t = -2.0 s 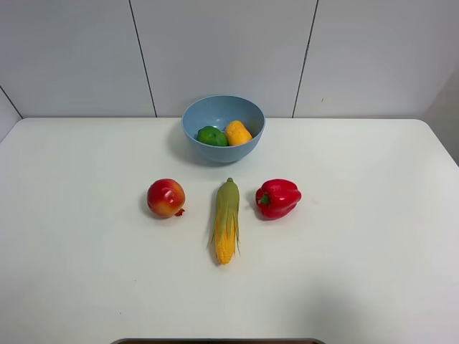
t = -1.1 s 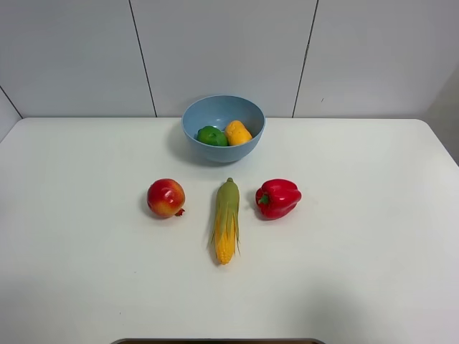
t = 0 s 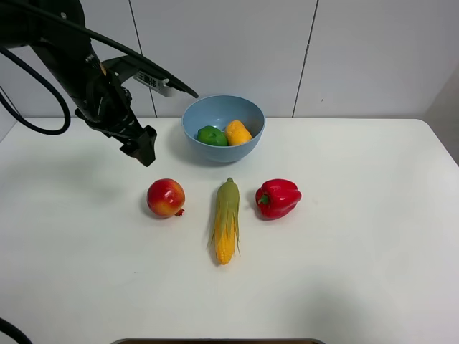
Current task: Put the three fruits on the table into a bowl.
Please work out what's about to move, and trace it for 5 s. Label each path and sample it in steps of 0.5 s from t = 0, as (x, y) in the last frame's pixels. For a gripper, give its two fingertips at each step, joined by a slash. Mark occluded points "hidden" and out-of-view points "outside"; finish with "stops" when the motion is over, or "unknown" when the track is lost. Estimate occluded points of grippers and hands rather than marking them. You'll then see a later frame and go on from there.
red-yellow pomegranate: (166, 198) (165, 198) (165, 198) (164, 198) (163, 198) (163, 198) (160, 196) (158, 182) (156, 165) (170, 98) (193, 83)
black robot gripper: (147, 166)/(154, 158) (156, 178)/(163, 169) (165, 191)/(171, 179) (175, 203)/(180, 189) (176, 213)/(181, 196) (180, 211)/(183, 195) (176, 210)/(179, 195) (176, 195)/(178, 180) (176, 179)/(178, 164) (190, 113)/(191, 99) (210, 98)/(212, 84)

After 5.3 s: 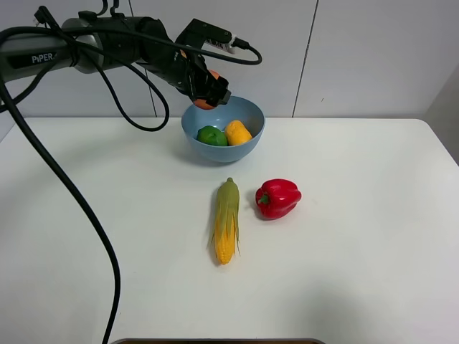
red-yellow pomegranate: (207, 90) (211, 112) (214, 114) stops
black robot gripper: (223, 104)/(224, 90) (226, 124)/(229, 110) (227, 129)/(230, 114) (228, 129)/(232, 114) (216, 88)/(224, 77) (149, 39)/(156, 29) outside outside outside outside outside

